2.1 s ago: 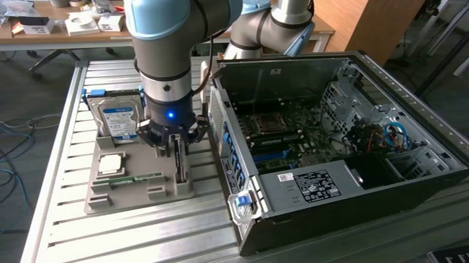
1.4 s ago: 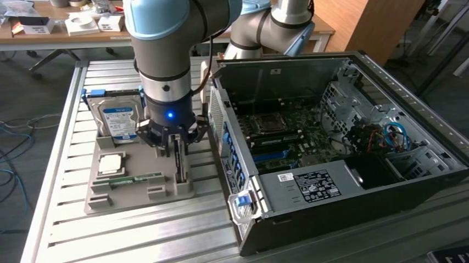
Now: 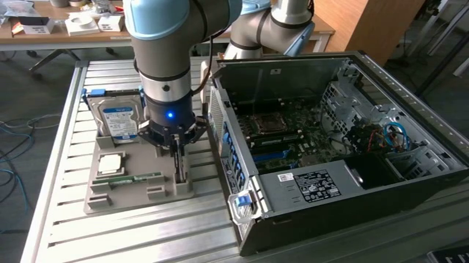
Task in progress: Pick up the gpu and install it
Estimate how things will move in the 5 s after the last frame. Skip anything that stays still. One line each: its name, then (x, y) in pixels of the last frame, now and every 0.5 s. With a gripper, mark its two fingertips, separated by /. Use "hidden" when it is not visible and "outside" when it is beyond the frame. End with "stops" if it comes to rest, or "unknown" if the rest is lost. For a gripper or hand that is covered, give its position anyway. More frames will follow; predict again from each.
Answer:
graphics card with black fan: (178, 156) (178, 156) (178, 155) (178, 152) (178, 150) (177, 147) (176, 143) (175, 136) (174, 126) (174, 119) (173, 112)
gripper: (183, 154)/(175, 155) (183, 154)/(175, 155) (183, 154)/(176, 155) (183, 154)/(176, 155) (183, 152)/(175, 153) (183, 147)/(175, 148) (182, 142)/(174, 143) (181, 135)/(173, 136) (181, 127)/(172, 128) (180, 119)/(171, 120) (179, 111)/(170, 111)

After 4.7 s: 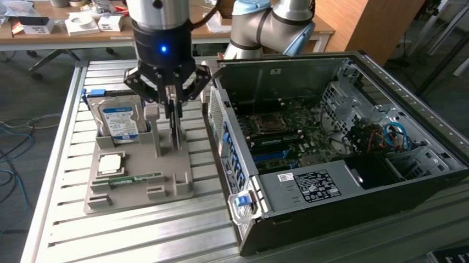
graphics card with black fan: (174, 116) (173, 108) (172, 99) (172, 91) (171, 84) (171, 79) (173, 77) (182, 76) (194, 76) (207, 76) (220, 75)
gripper: (179, 116)/(170, 116) (179, 108)/(169, 108) (178, 98)/(168, 99) (177, 89)/(167, 90) (176, 82)/(166, 83) (176, 75)/(165, 75) (176, 74)/(166, 74) (184, 73)/(174, 73) (197, 72)/(187, 72) (211, 71)/(201, 71) (224, 69)/(214, 70)

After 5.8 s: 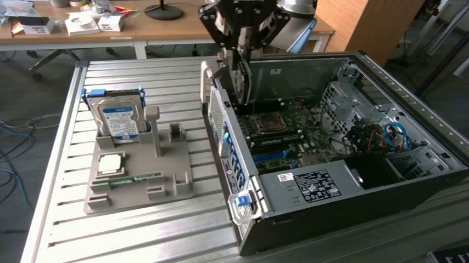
graphics card with black fan: (240, 75) (253, 73) (266, 72) (278, 71) (289, 71) (299, 70) (309, 69) (319, 68) (326, 67) (328, 67) (331, 67)
gripper: (245, 68)/(235, 68) (257, 67)/(248, 67) (269, 66)/(261, 66) (281, 65)/(273, 66) (293, 64)/(284, 65) (304, 64)/(295, 64) (314, 63)/(306, 63) (325, 62)/(317, 63) (331, 62)/(323, 62) (333, 62)/(325, 62) (336, 61)/(328, 62)

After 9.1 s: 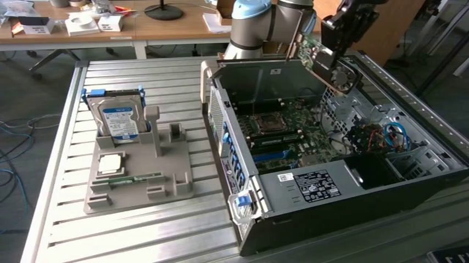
graphics card with black fan: (328, 65) (326, 65) (324, 65) (323, 65) (322, 65) (321, 65) (321, 65) (320, 66) stops

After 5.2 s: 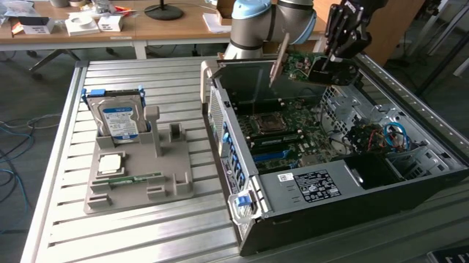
graphics card with black fan: (319, 69) (319, 70) (319, 71) (319, 72) (316, 73) (314, 75) (313, 77) (313, 79) (314, 80) (313, 83) (312, 85)
gripper: (326, 64)/(328, 68) (325, 65)/(328, 69) (324, 66)/(328, 70) (324, 66)/(328, 71) (322, 67)/(326, 72) (320, 70)/(324, 75) (319, 72)/(323, 77) (320, 73)/(323, 78) (321, 75)/(325, 80) (321, 77)/(325, 82) (319, 79)/(323, 84)

